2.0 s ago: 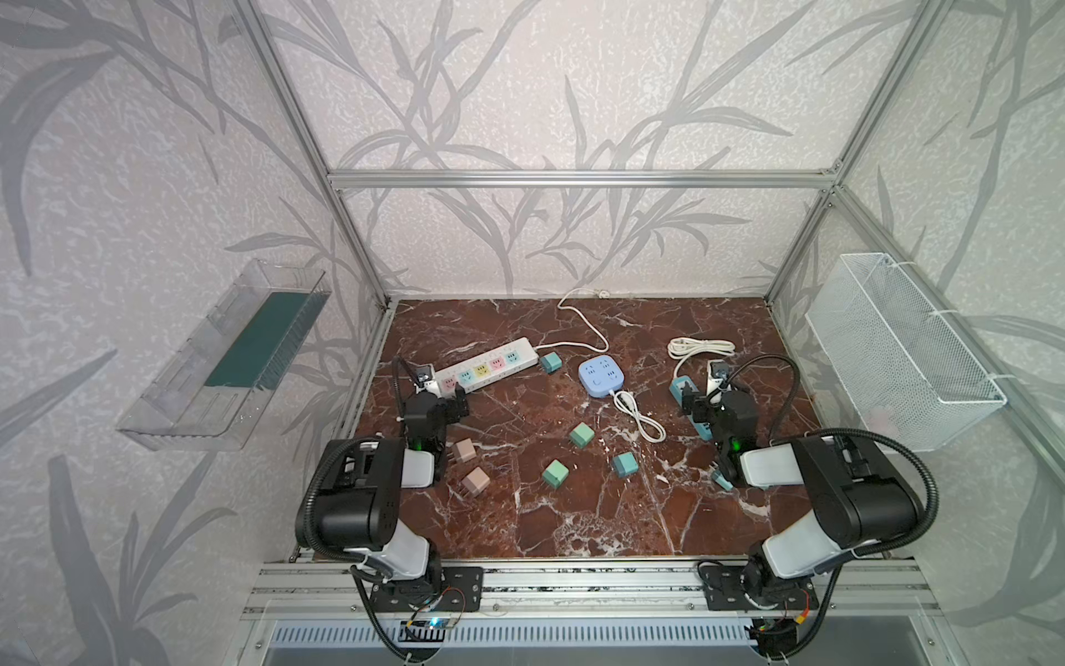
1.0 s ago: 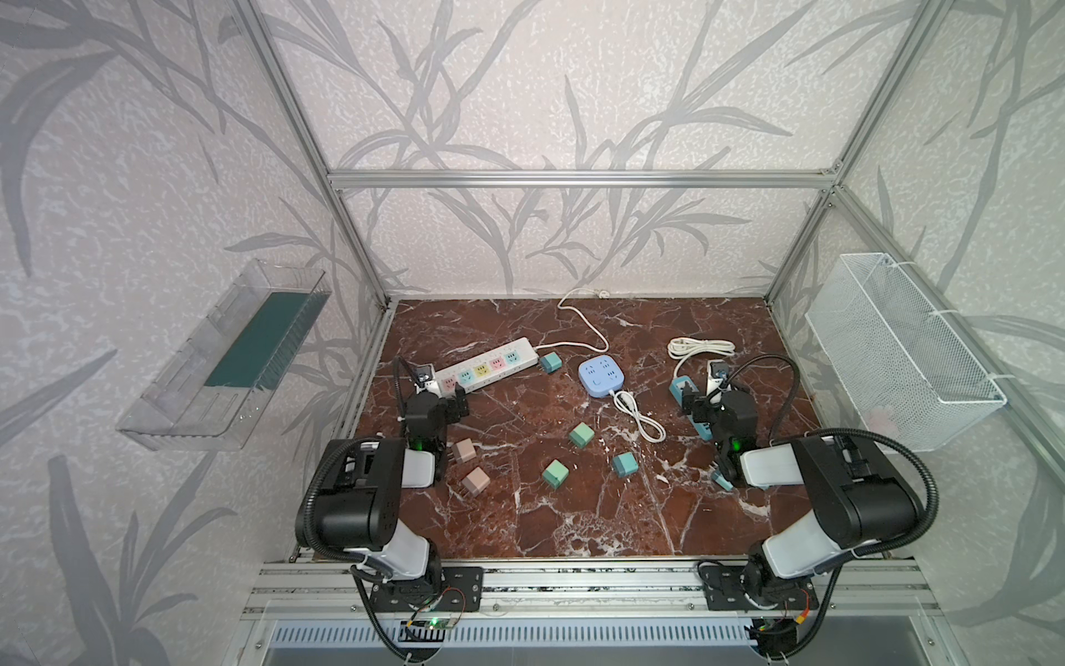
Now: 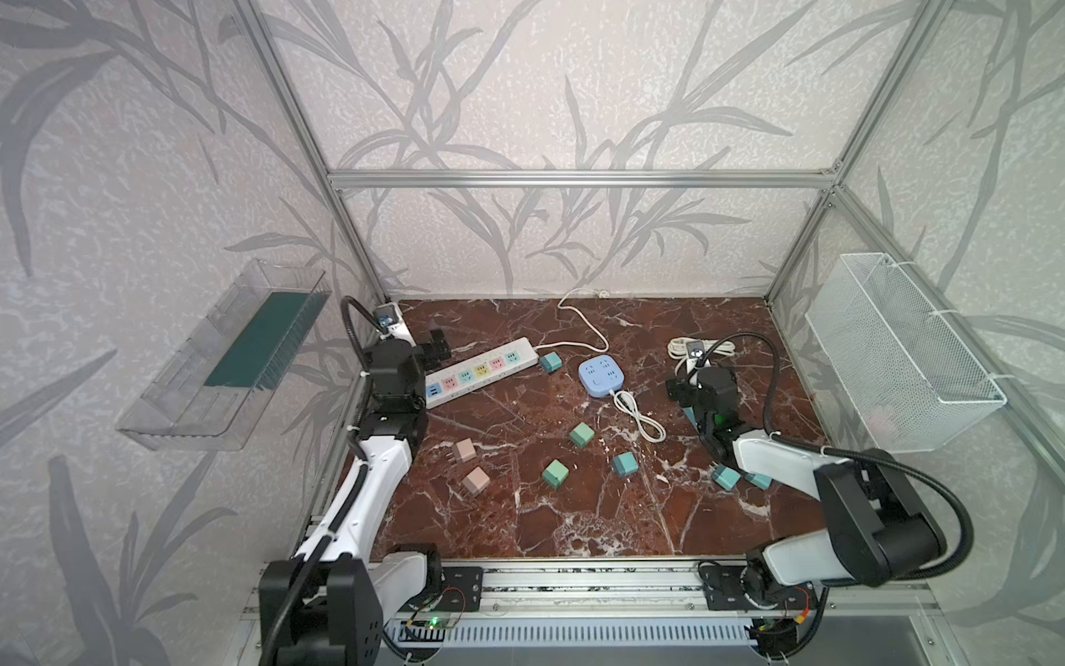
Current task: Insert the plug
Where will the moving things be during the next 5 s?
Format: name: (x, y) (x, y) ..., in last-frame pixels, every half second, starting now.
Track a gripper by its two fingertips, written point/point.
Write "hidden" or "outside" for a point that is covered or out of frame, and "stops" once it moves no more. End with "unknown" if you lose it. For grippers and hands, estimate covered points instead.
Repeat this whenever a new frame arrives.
white power strip with coloured sockets: (478, 373) (478, 373) (479, 374) (484, 382) (489, 390) (498, 398) (512, 407) (531, 415) stops
pink cube plug: (464, 450) (464, 450) (464, 450) (464, 450) (464, 450) (467, 458) (471, 471) stops
robot's left gripper: (388, 337)/(432, 323) (420, 343)/(457, 325) (430, 351)/(465, 339) (425, 373)/(453, 357) (435, 393)/(461, 374) (465, 413)/(490, 392) (485, 421)/(511, 402) (512, 423)/(539, 406) (536, 390)/(567, 393) (557, 394)/(584, 412) (518, 369)/(553, 383)
robot's right gripper: (674, 368)/(715, 362) (663, 374)/(703, 370) (660, 378)/(699, 374) (658, 379)/(697, 374) (659, 380)/(698, 374) (662, 377)/(701, 372) (666, 377)/(706, 372) (666, 379)/(706, 374) (672, 377)/(705, 375) (679, 378)/(716, 379) (675, 380)/(715, 381)

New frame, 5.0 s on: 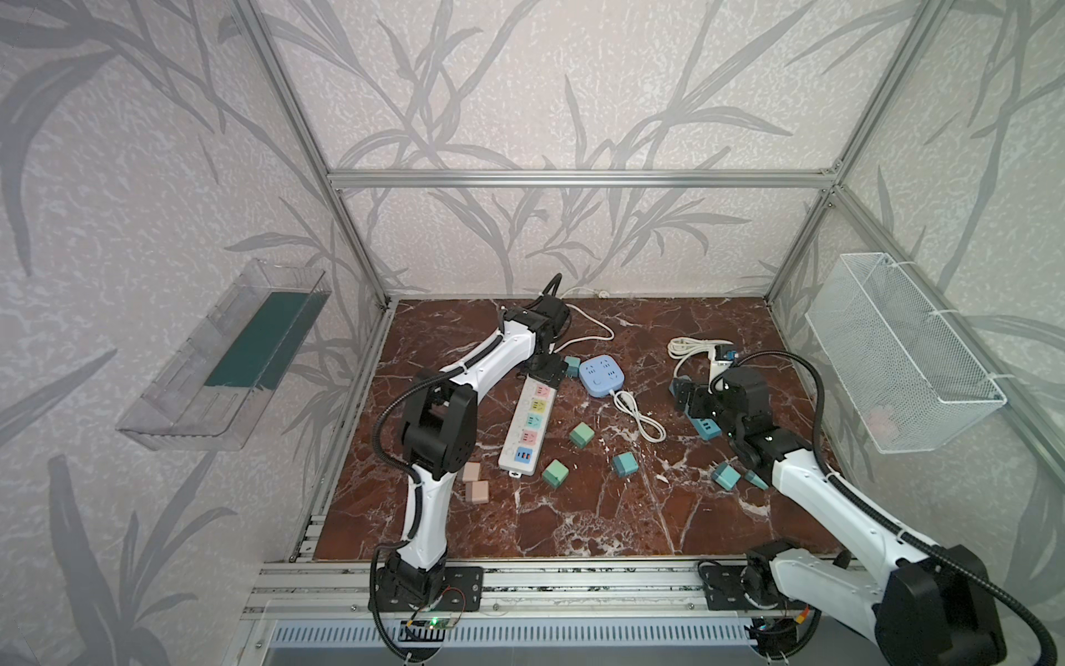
white power strip with coloured sockets: (531, 415) (529, 415) (524, 409) (516, 396) stops
robot's left gripper: (518, 369)/(553, 383) (520, 384)/(554, 396) (520, 386)/(547, 392) (492, 375)/(520, 372) (494, 381)/(523, 373) (517, 369)/(550, 373) (576, 411)/(600, 428) (573, 427)/(594, 442) (573, 433)/(591, 445) (578, 436)/(589, 444) (590, 401)/(602, 411)
robot's right gripper: (675, 380)/(715, 381) (676, 379)/(716, 380) (675, 379)/(716, 380) (670, 381)/(708, 381) (669, 381)/(708, 381) (670, 381)/(708, 380) (677, 380)/(718, 381) (681, 379)/(721, 381) (680, 379)/(721, 381) (676, 383)/(705, 383) (650, 373)/(664, 372)

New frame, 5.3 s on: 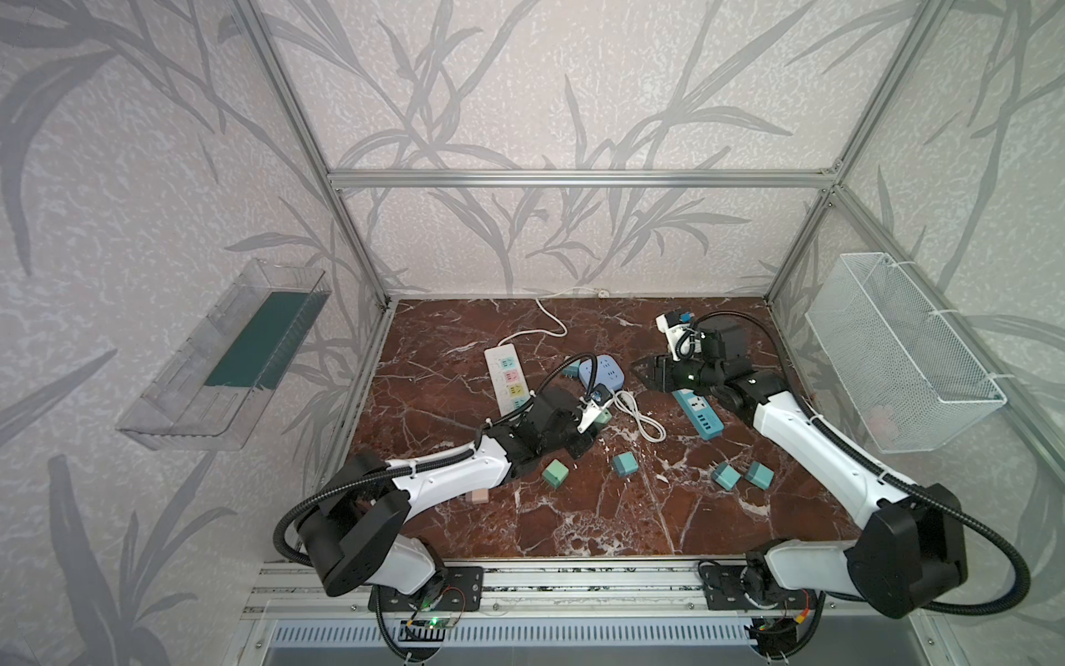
white power strip with coloured sockets: (514, 400) (514, 400) (514, 400) (514, 400) (514, 400) (514, 400) (514, 400) (513, 401) (522, 415) (537, 434) (543, 440)
green cube plug: (601, 418) (604, 413) (606, 413) (606, 413) (606, 413) (642, 363) (641, 370) (635, 367) (632, 367) (637, 372) (644, 376)
green cube plug: (554, 473) (554, 473) (554, 473) (554, 473) (554, 473) (554, 473) (554, 473) (554, 473) (558, 476) (574, 482) (582, 485)
robot's left gripper: (593, 413)/(603, 425) (603, 400)/(612, 414) (604, 402)/(613, 416) (604, 400)/(613, 415) (597, 392)/(614, 417) (534, 367)/(574, 380) (495, 393)/(531, 382) (499, 405)/(527, 397) (504, 415)/(533, 410) (527, 440)/(556, 433) (522, 431)/(563, 418)
robot's right gripper: (628, 368)/(645, 364) (606, 396)/(620, 391) (604, 400)/(608, 398) (603, 401)/(609, 399) (603, 401)/(609, 399) (640, 361)/(650, 359) (639, 367)/(648, 365) (632, 365)/(641, 364) (633, 364)/(641, 362) (636, 369)/(644, 367) (637, 376)/(646, 373)

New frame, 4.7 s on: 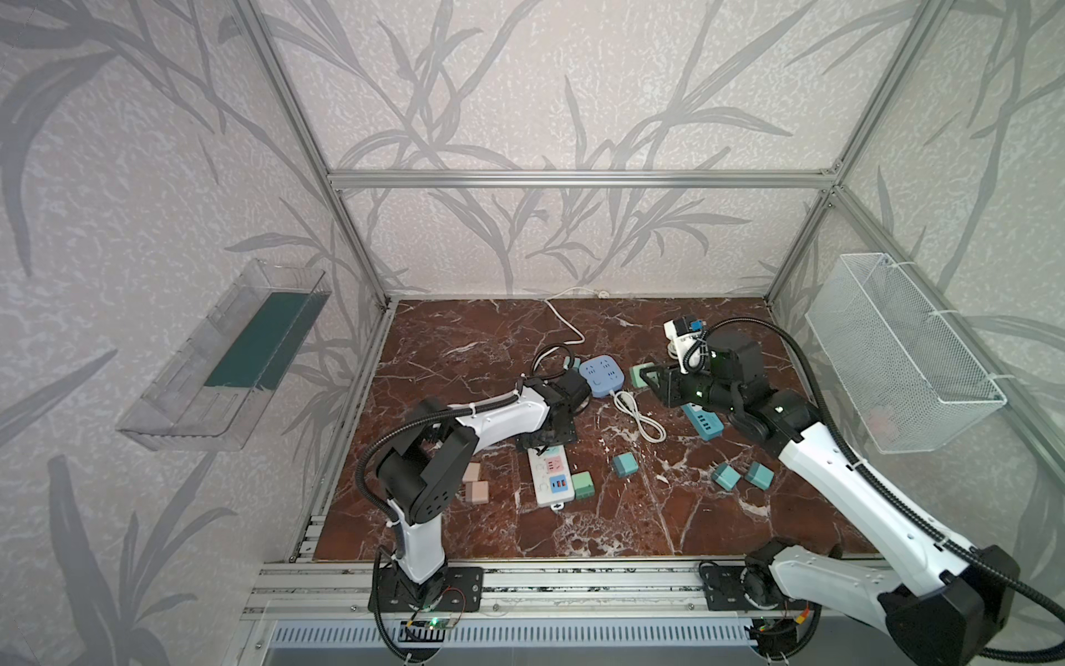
green cube plug: (641, 375) hidden hidden hidden hidden (537, 384) stops
robot's left gripper: (525, 444)/(560, 436) (502, 397)/(540, 379) (487, 368)/(518, 347) (465, 374)/(489, 348) (458, 372)/(480, 347) stops
robot's right gripper: (640, 372)/(649, 370) (615, 375)/(625, 371) (562, 385)/(572, 381) (526, 379)/(536, 376) stops

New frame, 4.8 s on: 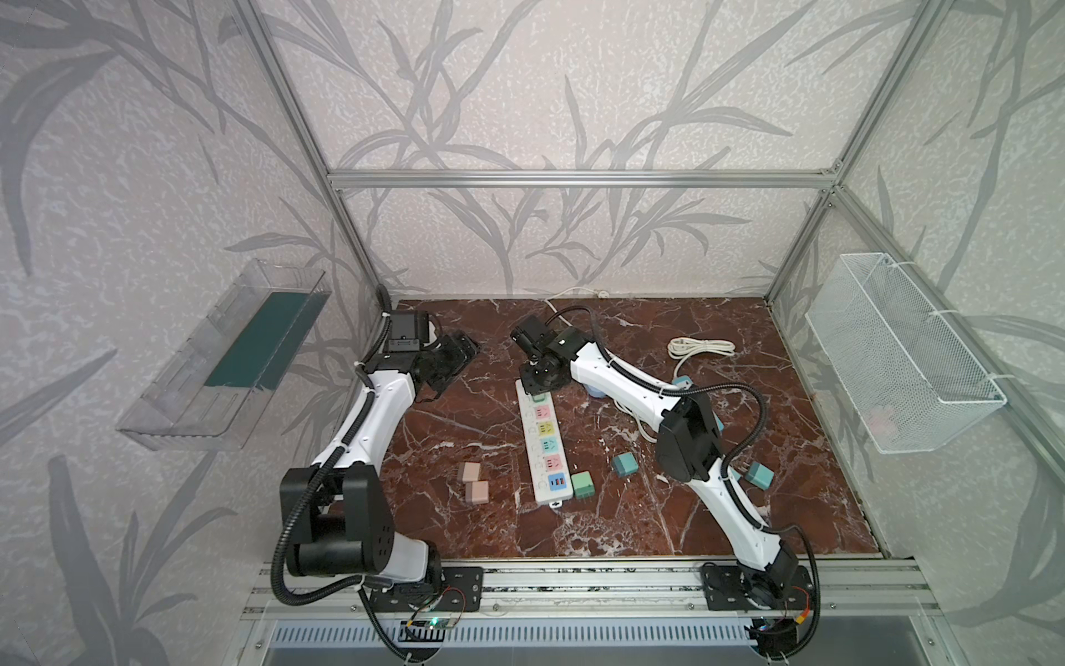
robot's left gripper: (457, 373)/(478, 347) (458, 373)/(478, 347) (459, 372)/(479, 347) (459, 372)/(478, 347) (459, 372)/(478, 347) (460, 372)/(478, 347) (460, 372)/(479, 346) (460, 367)/(480, 342) (459, 366)/(479, 341) (461, 362)/(482, 338) (528, 351)/(558, 358)
robot's right gripper: (530, 385)/(539, 383) (532, 384)/(541, 383) (529, 378)/(539, 376) (528, 377)/(537, 375) (527, 384)/(536, 381) (525, 387)/(534, 385) (524, 385)/(535, 383) (519, 374)/(539, 368) (536, 381)/(553, 376) (548, 381)/(568, 376) (645, 415)/(663, 414)

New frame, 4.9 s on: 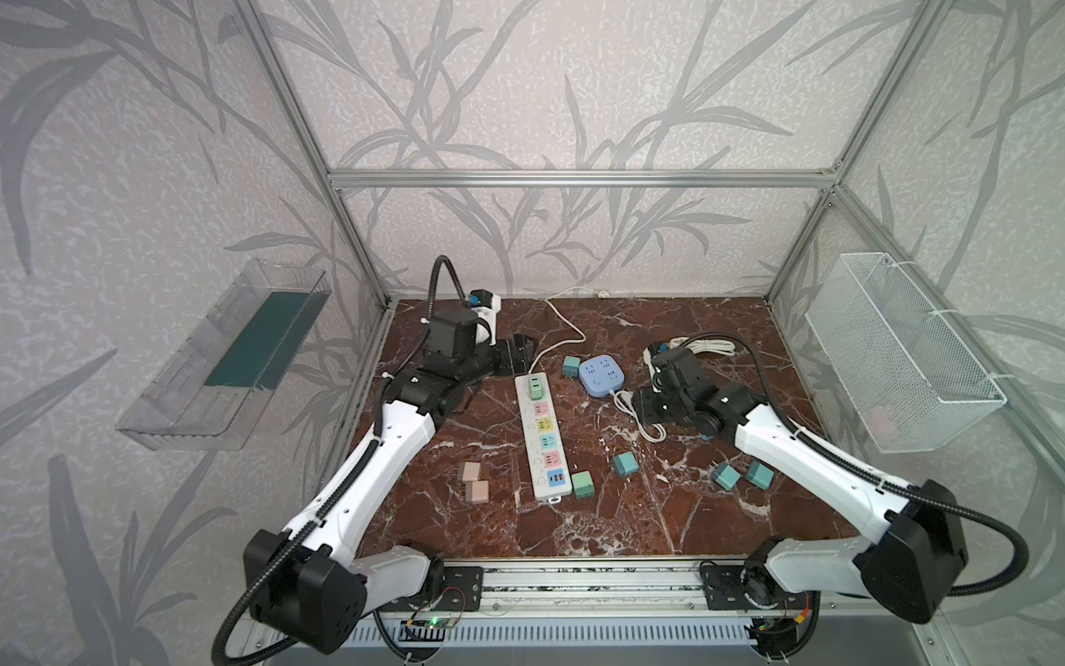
teal cube plug: (624, 465) (624, 465) (624, 465) hidden hidden hidden (607, 441) (608, 431) (610, 414) hidden hidden
robot's left gripper: (506, 347)/(537, 344) (583, 404)/(608, 432) (610, 437)/(631, 471) (611, 445)/(628, 473) (612, 452)/(626, 474) (601, 446)/(611, 459) (603, 432)/(614, 444) (608, 436)/(618, 449) (578, 410)/(607, 427) (453, 325)/(490, 307) (455, 349)/(485, 330)
robot's right gripper: (630, 403)/(648, 401) (682, 423)/(705, 430) (682, 423)/(705, 432) (685, 423)/(706, 430) (689, 427)/(706, 432) (677, 433)/(692, 436) (618, 430)/(633, 423) (608, 437)/(614, 435) (611, 421)/(618, 419) (566, 398)/(575, 394) (545, 406)/(554, 403)

